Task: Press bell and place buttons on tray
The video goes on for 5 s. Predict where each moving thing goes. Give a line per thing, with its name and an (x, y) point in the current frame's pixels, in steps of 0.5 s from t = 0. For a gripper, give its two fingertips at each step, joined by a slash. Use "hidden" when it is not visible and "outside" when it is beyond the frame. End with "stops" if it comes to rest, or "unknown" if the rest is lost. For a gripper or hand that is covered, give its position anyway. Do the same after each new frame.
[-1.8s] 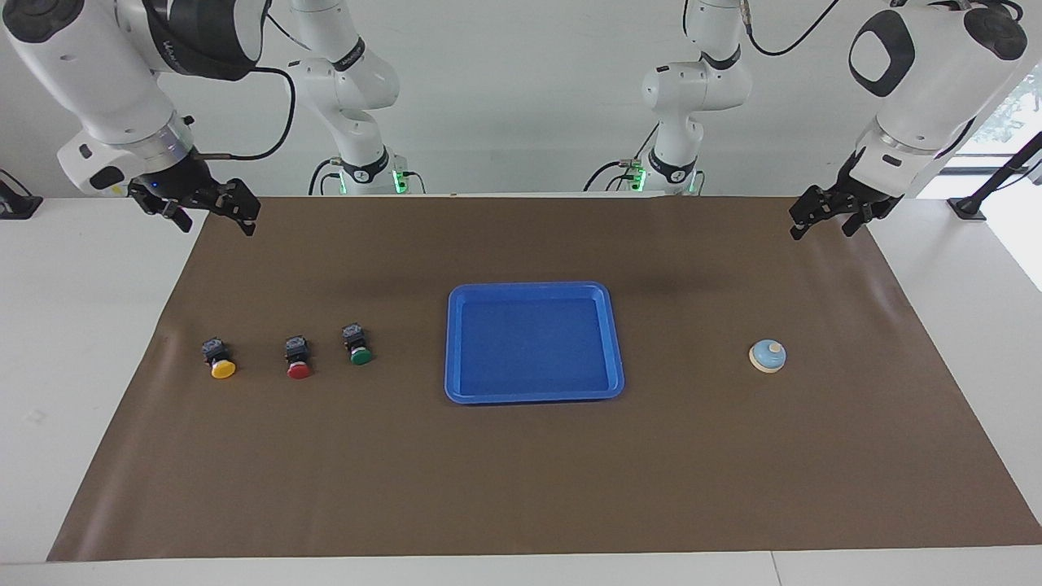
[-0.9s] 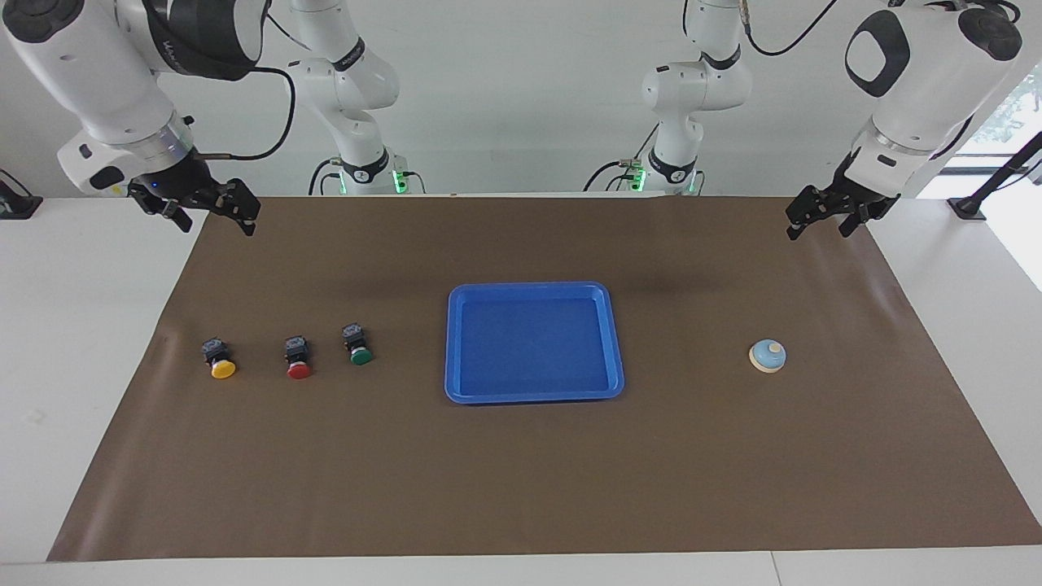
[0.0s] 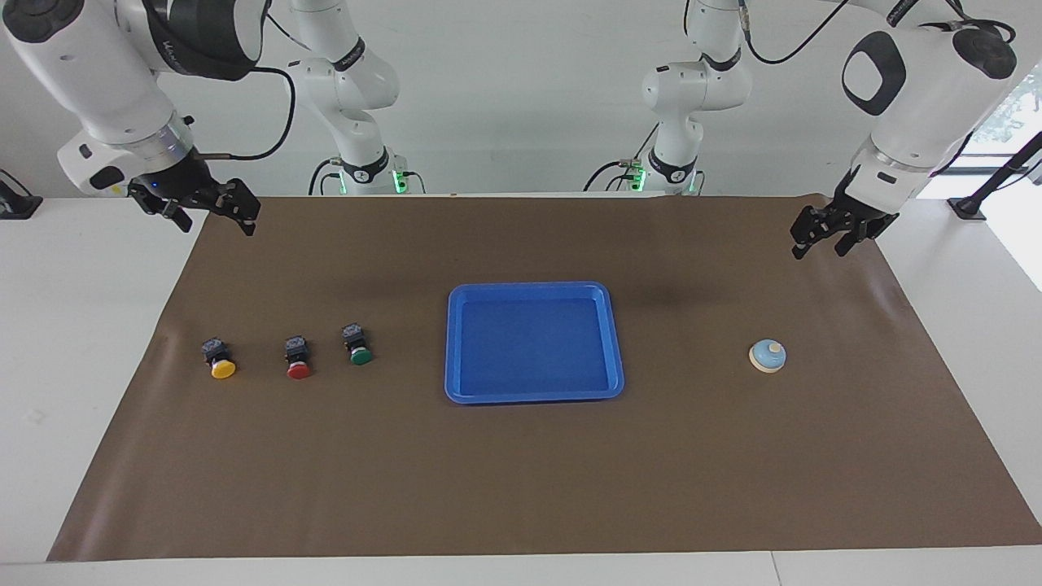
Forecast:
robot's left gripper: (806, 272)/(829, 270) (807, 313)/(807, 313) (800, 337)/(801, 337) (799, 342)/(799, 342) (789, 345)/(789, 345) (783, 347)/(784, 346) (800, 327)/(800, 327) (820, 264)/(847, 261) (817, 234)/(865, 230) (808, 229)/(856, 224) (799, 225)/(848, 222)
robot's right gripper: (189, 226)/(248, 230) (189, 226)/(248, 230) (189, 226)/(248, 230) (189, 225)/(247, 229) (195, 243)/(253, 245) (215, 261)/(271, 262) (251, 304)/(305, 302) (305, 336)/(354, 331) (331, 333)/(373, 328) (336, 342)/(373, 335) (347, 342)/(366, 338)

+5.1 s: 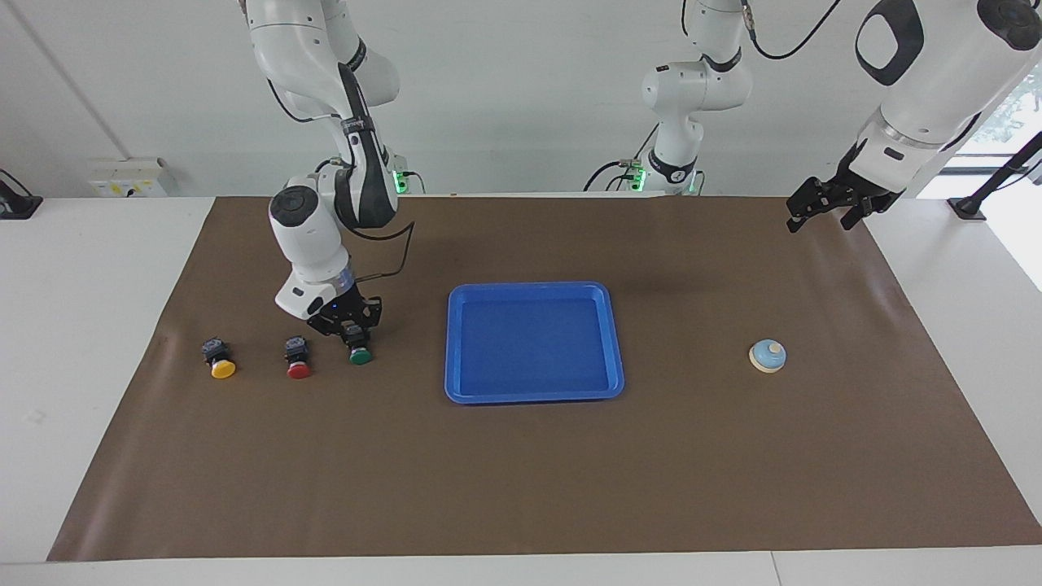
green push button: (357, 343) (374, 346) (460, 354) (483, 359) stops
red push button: (298, 356) (298, 356) (298, 356) (298, 356) (298, 356) (298, 356) (298, 356) (300, 356) (302, 355) (337, 355) (430, 354)
robot's right gripper: (347, 341)/(366, 337) (390, 341)/(412, 339) (473, 349)/(492, 351) (475, 354)/(494, 356) (445, 352)/(488, 358) (318, 364)/(369, 366) (274, 359)/(322, 357) (275, 349)/(320, 346) (294, 353)/(314, 350) (408, 341)/(431, 341) (518, 350)/(539, 350)

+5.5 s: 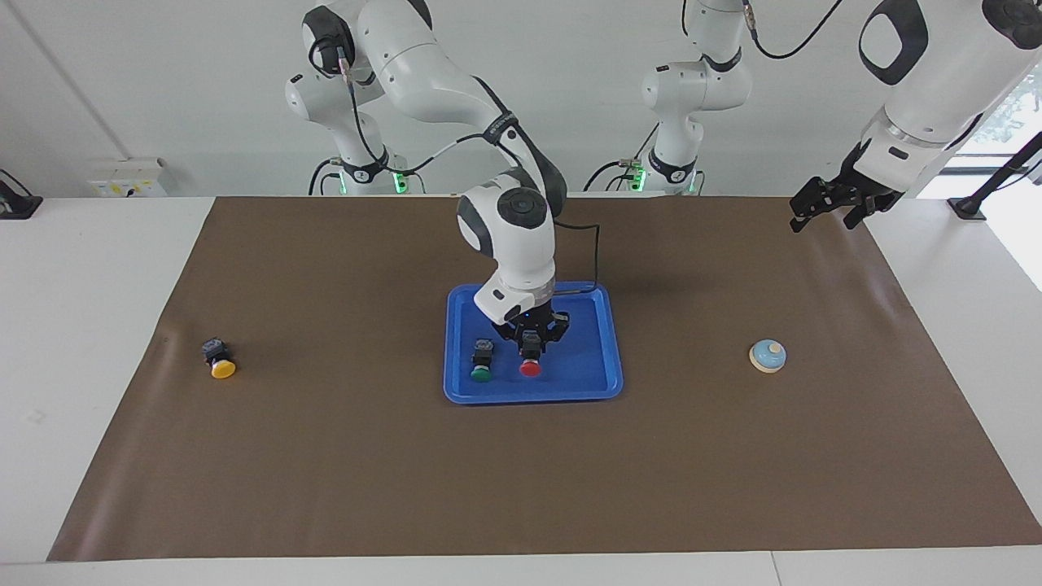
yellow push button: (218, 358) (218, 358) (218, 358) (218, 358) (218, 358) (218, 358) (219, 358) (263, 353) (422, 347) (553, 340) (578, 332)
robot's right gripper: (529, 339)/(548, 339) (504, 331)/(547, 333) (341, 355)/(393, 354) (210, 356)/(262, 342) (189, 362)/(239, 347) (183, 357)/(230, 342) (201, 355)/(222, 348) (240, 344)/(263, 338) (409, 336)/(431, 335) (541, 329)/(561, 330) (568, 322)/(587, 322)

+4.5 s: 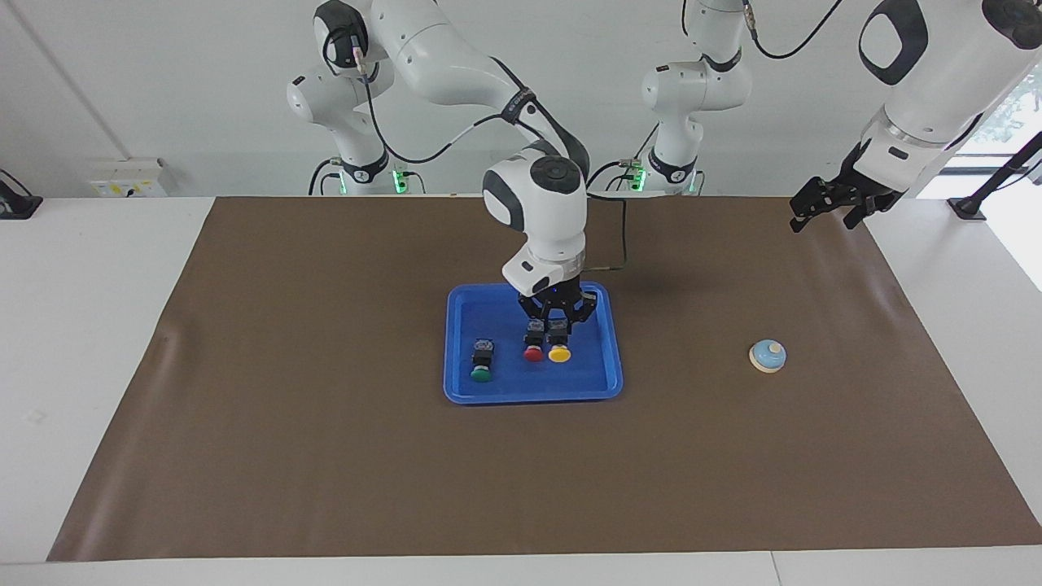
yellow push button: (558, 340) (578, 332) stops
robot's right gripper: (545, 329)/(565, 331) (570, 321)/(589, 321) (563, 316)/(588, 316) (516, 306)/(551, 307) (327, 263)/(382, 263) (295, 238)/(351, 238) (276, 240)/(332, 240) (255, 234)/(311, 236) (207, 214)/(265, 216) (215, 214)/(273, 215) (216, 214)/(274, 215)

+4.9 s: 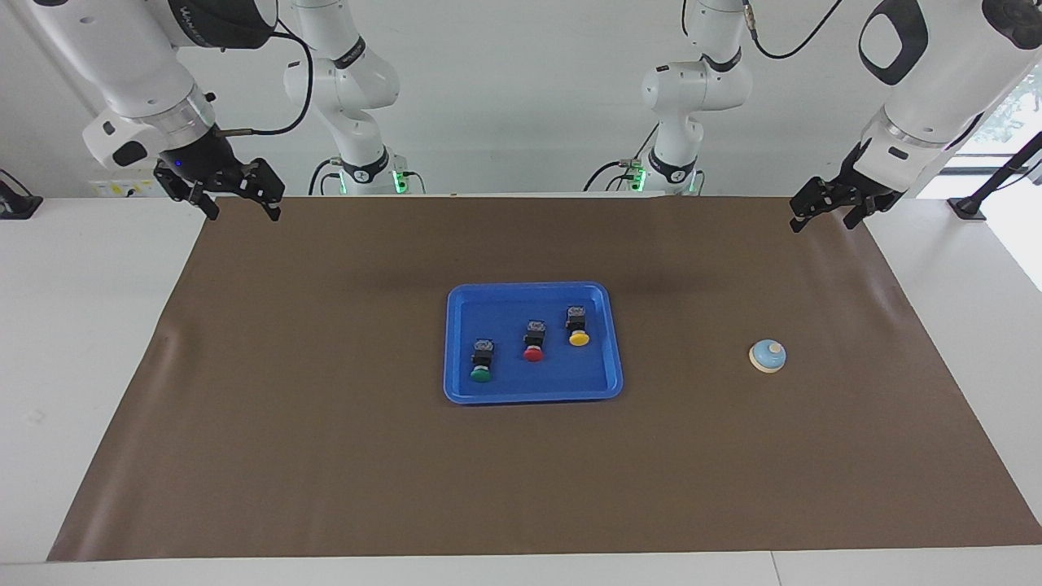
robot's left gripper: (802, 225)/(851, 222) (803, 236)/(841, 233) (810, 281)/(811, 281) (796, 325)/(796, 325) (792, 338)/(792, 338) (784, 345)/(785, 345) (780, 345)/(780, 345) (819, 314)/(819, 314) (841, 250)/(869, 246) (823, 231)/(870, 225) (819, 228)/(867, 224)

